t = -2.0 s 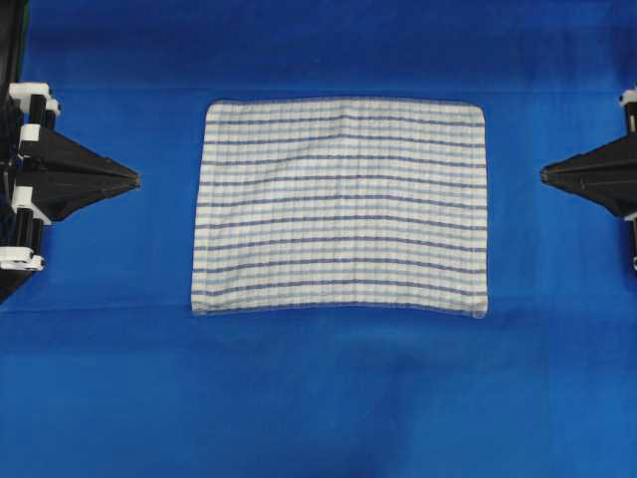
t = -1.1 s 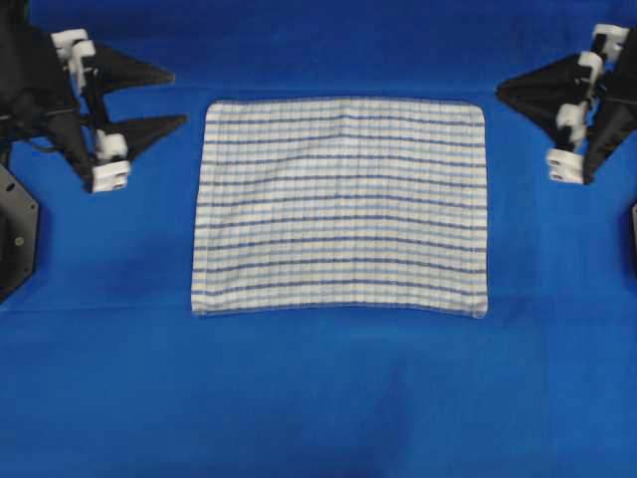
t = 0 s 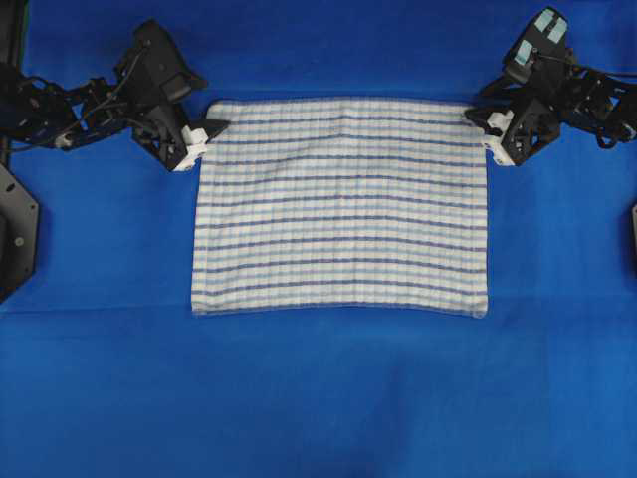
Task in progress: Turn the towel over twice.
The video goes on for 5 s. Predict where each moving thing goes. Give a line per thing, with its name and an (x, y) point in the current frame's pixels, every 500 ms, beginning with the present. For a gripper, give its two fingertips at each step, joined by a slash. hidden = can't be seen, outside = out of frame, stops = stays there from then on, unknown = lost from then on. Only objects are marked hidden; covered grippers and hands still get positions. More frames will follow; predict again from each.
striped white and blue towel: (341, 204) (341, 203) (342, 171) (340, 104) (344, 56) (346, 79) (342, 157) (342, 204) (342, 219) stops
robot's left gripper: (210, 76)/(234, 124) (216, 103)/(218, 108) (217, 61)/(220, 66) outside outside (189, 60)/(191, 67) (197, 188)/(197, 196) (209, 285)/(208, 291) (214, 306)/(212, 312) (220, 275)/(206, 338) (222, 202)/(220, 266)
robot's right gripper: (464, 124)/(491, 86) (471, 112)/(482, 97) (478, 74)/(490, 59) (490, 6)/outside outside (511, 70)/(521, 47) (486, 204)/(489, 182) (484, 301)/(484, 279) (482, 317)/(482, 295) (476, 338)/(477, 277) (473, 270)/(475, 208)

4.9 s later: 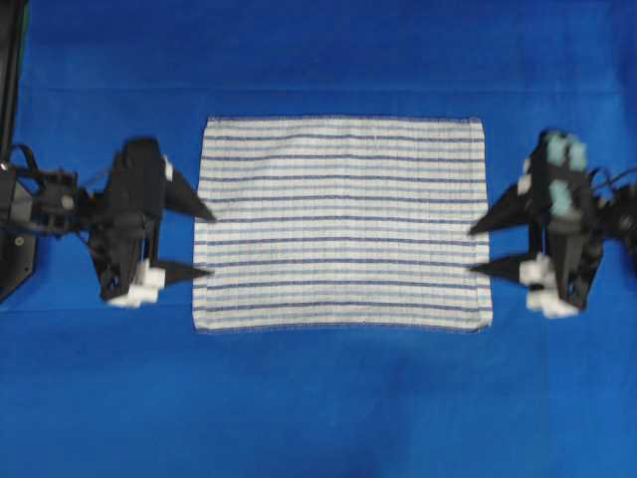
striped white and blue towel: (342, 223) (342, 223) (342, 223) (342, 223) (342, 218) (342, 192) (342, 159) (345, 92) (349, 26) (349, 64) (349, 129)
robot's left gripper: (222, 222)/(217, 285) (213, 164)/(214, 229) (206, 110)/(221, 166) (209, 98)/(227, 150) (216, 123)/(224, 146) (224, 121)/(226, 126) (225, 50)/(228, 55) outside outside (219, 45)/(222, 51) (209, 194)/(209, 200)
robot's right gripper: (472, 288)/(473, 227) (477, 208)/(488, 147) (478, 147)/(503, 98) (469, 139)/(495, 97) (466, 138)/(482, 113) (472, 133)/(481, 117) (479, 63)/(491, 48) outside outside (503, 47)/(516, 24) (498, 192)/(505, 172)

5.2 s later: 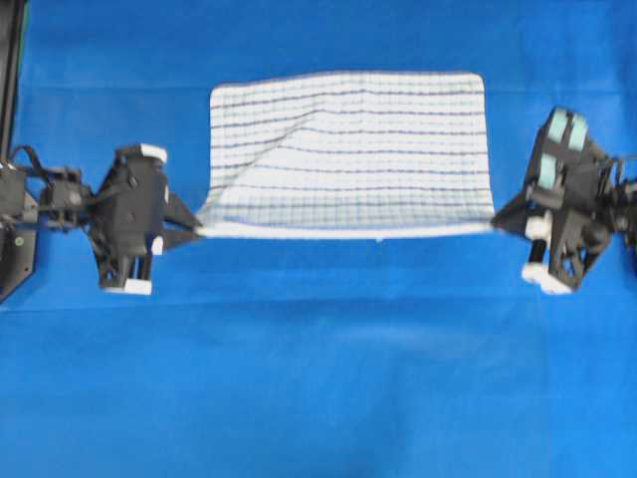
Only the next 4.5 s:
striped white and blue towel: (349, 156) (343, 185) (341, 197) stops
robot's left gripper: (210, 232)/(209, 237) (212, 269)/(211, 274) (214, 253)/(204, 300) (218, 248)/(204, 306) (199, 168)/(196, 235) (110, 125)/(111, 198) (94, 147)/(95, 214) stops
robot's right gripper: (494, 232)/(500, 212) (491, 277)/(496, 257) (477, 293)/(484, 264) (470, 297)/(483, 240) (506, 223)/(521, 154) (582, 173)/(603, 103) (585, 182)/(605, 122) stops

